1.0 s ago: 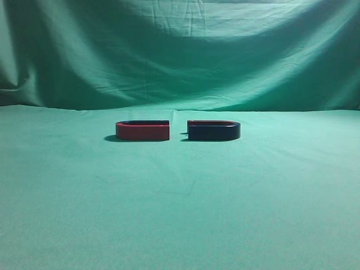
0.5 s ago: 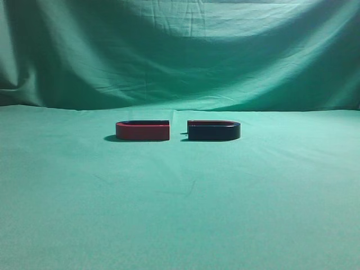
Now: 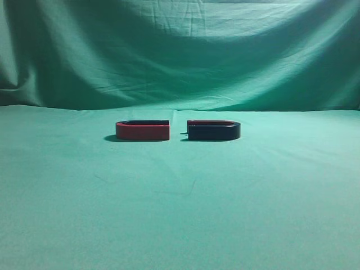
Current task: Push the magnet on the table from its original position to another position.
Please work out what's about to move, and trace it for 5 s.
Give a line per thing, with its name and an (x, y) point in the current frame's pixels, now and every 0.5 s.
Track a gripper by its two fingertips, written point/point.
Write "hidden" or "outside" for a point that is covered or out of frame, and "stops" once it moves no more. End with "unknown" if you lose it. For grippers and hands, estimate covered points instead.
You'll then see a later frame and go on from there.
dark blue and red horseshoe magnet: (214, 130) (214, 130) (214, 130) (214, 130) (214, 130) (213, 130) (208, 130) (196, 130) stops
robot's right gripper: outside outside outside (355, 121)/(355, 121) (274, 119)/(274, 119) (249, 124)/(249, 124) (234, 125)/(234, 125) (234, 114)/(234, 114) (253, 53)/(253, 53) outside outside

